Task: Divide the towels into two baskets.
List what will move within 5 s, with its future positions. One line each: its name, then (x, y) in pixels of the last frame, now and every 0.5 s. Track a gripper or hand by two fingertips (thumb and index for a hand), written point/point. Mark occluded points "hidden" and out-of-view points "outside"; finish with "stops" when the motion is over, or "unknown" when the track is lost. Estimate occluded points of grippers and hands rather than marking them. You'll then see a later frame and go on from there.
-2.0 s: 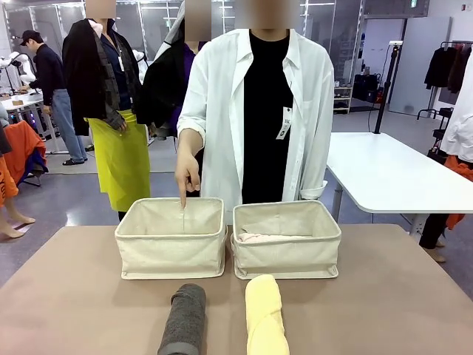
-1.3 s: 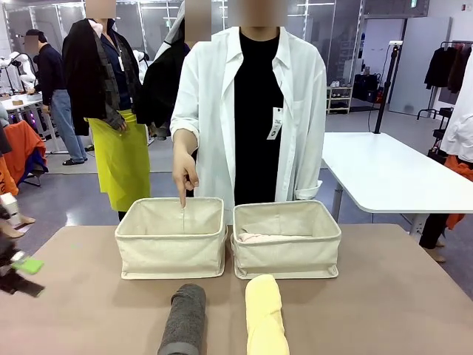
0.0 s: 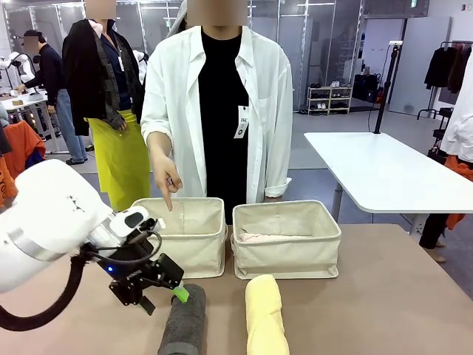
rolled dark gray towel: (183, 325) (183, 325) (185, 326) (188, 325) (173, 307) (142, 274) (126, 261) (118, 257) (128, 239) (156, 212) (171, 209)
robot's left gripper: (184, 298)/(153, 309) (198, 308)/(166, 317) (202, 320)/(175, 328) (199, 324)/(188, 327) (196, 309)/(184, 312) (153, 261)/(144, 261) (131, 266)/(133, 255) (122, 267)/(128, 254) (126, 245)/(133, 232) (158, 215)/(164, 206) (173, 212)/(178, 204)

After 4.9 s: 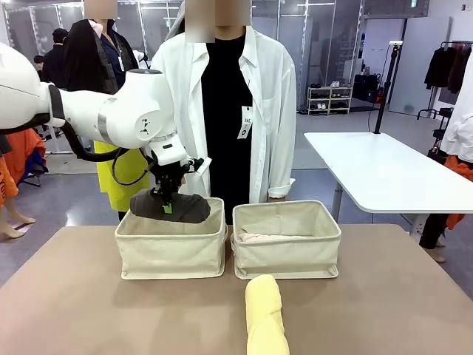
rolled dark gray towel: (170, 206) (179, 220) (185, 231) stops
hand on the left: (184, 183)/(176, 205) (179, 198)/(173, 211) (177, 207)/(172, 218) (176, 207)/(170, 218) (175, 207)/(170, 218) (176, 208)/(171, 219) (177, 208)/(172, 219) (179, 208)/(174, 219) (184, 208)/(179, 219) (191, 206)/(186, 217) (200, 203)/(193, 215)
hand on the right: (269, 214)/(272, 226) (267, 214)/(270, 227) (265, 213)/(268, 226) (264, 213)/(267, 226) (263, 213)/(266, 226) (264, 213)/(267, 226) (265, 213)/(268, 226) (266, 212)/(269, 225) (265, 207)/(268, 221) (272, 198)/(279, 215) (279, 189)/(292, 209)
robot's left gripper: (170, 209)/(176, 201) (173, 221)/(183, 204) (174, 216)/(182, 198) (176, 217)/(184, 199) (175, 217)/(184, 199) (161, 203)/(168, 188) (96, 207)/(107, 202) (4, 233)/(28, 239) outside outside outside

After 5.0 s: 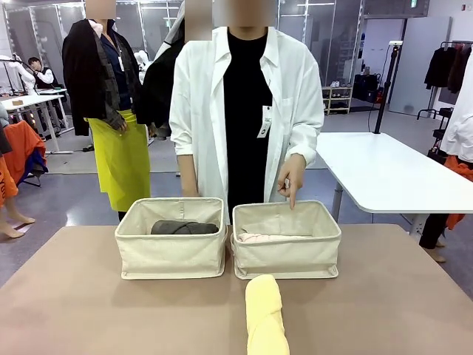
rolled yellow towel: (266, 322) (266, 322) (266, 322) (266, 322) (266, 322) (267, 323) (265, 325) (264, 325) (273, 310) (307, 285) (324, 273)
hand on the left: (200, 203)/(193, 215) (208, 202)/(200, 214) (207, 204)/(200, 216) (195, 205)/(188, 217) (188, 206)/(182, 218) stops
robot's right gripper: outside (425, 255)/(419, 222) (369, 258)/(346, 232) (325, 286)/(293, 267) (298, 306)/(263, 293) (280, 314)/(246, 302) (264, 329)/(253, 327) (259, 324)/(257, 324) (270, 309)/(255, 311) (291, 283)/(283, 292) (319, 256)/(324, 268)

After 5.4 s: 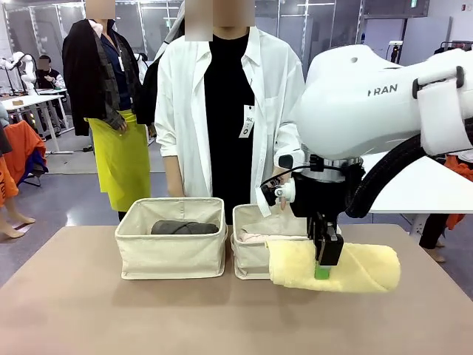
rolled yellow towel: (333, 266) (318, 238) (299, 218) (284, 215) (282, 221) (279, 225) (278, 230) stops
hand on the left: (186, 206)/(180, 217) (186, 206)/(180, 217) (185, 206)/(179, 217) (184, 206)/(178, 218) (183, 207)/(177, 219) (179, 208)/(174, 220) stops
hand on the right: (271, 187)/(282, 210) (270, 187)/(282, 210) (269, 187)/(281, 210) (270, 192)/(281, 212) (276, 202)/(281, 217) (276, 206)/(280, 219) (264, 207)/(267, 220) stops
robot's right gripper: (317, 266)/(322, 277) (308, 242)/(311, 253) (287, 214)/(290, 222) (275, 215)/(276, 222) (274, 215)/(277, 229) (274, 211)/(277, 227) (279, 208)/(281, 225) (276, 207)/(279, 225) (276, 207)/(279, 225) (287, 195)/(287, 210) (330, 210)/(322, 215)

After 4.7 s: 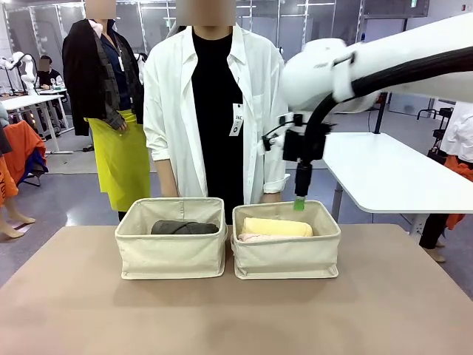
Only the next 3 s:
robot's right gripper: (300, 196)/(298, 208) (349, 223)/(338, 223) (421, 239)/(423, 229) (462, 250)/outside stops

